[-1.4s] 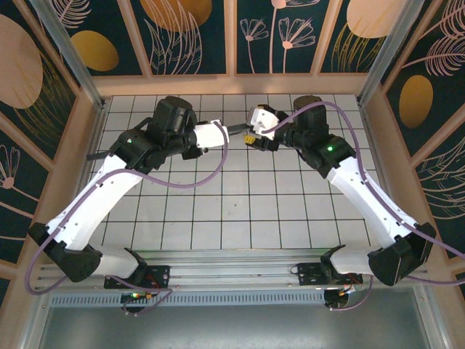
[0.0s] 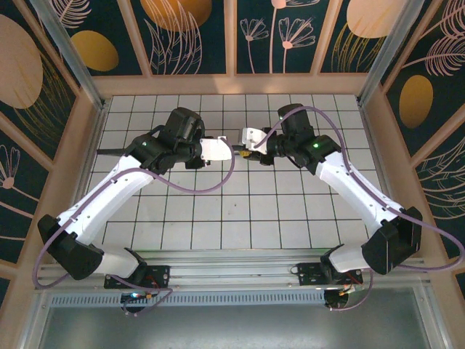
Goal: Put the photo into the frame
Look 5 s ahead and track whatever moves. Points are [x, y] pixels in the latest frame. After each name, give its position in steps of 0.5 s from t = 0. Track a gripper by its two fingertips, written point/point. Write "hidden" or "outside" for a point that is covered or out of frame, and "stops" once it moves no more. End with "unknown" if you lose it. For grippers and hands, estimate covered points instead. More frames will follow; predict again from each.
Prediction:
black picture frame with photo: [178, 150] [178, 153] [179, 145] [201, 131] [209, 141] [213, 150] [215, 158] [216, 162] [217, 164] stops
robot's left gripper: [214, 145]/[214, 150] [213, 146]/[214, 151] [204, 119]/[215, 145] [174, 92]/[207, 110] [182, 119]/[212, 127] [182, 144]/[208, 144] [170, 153]/[194, 148] [154, 169]/[176, 158] [158, 176]/[179, 165] [167, 174]/[187, 163] [179, 167]/[195, 159]
robot's right gripper: [240, 151]/[241, 146] [240, 153]/[240, 148] [239, 148]/[240, 143] [238, 126]/[240, 123] [258, 130]/[261, 131] [268, 150]/[270, 153] [270, 165]/[271, 169] [270, 179]/[272, 187] [274, 181]/[282, 189] [266, 162]/[280, 167] [263, 176]/[274, 179]

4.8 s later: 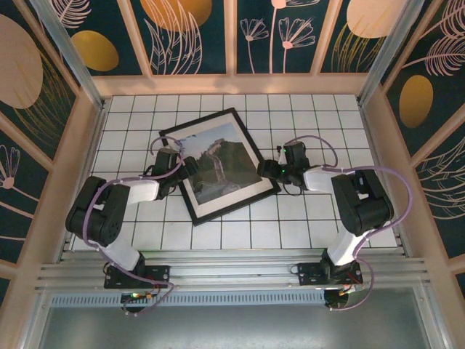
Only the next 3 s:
black picture frame with photo: [217, 164] [224, 164] [230, 163] stops
robot's left gripper: [174, 173]/[193, 163] [185, 161]/[202, 153] [143, 151]/[168, 141] [111, 174]/[137, 163] [117, 163]/[143, 155] [123, 160]/[149, 156] [123, 159]/[149, 155]
robot's right gripper: [259, 170]/[272, 173] [266, 184]/[278, 189] [296, 150]/[317, 156] [318, 156]/[343, 164] stops

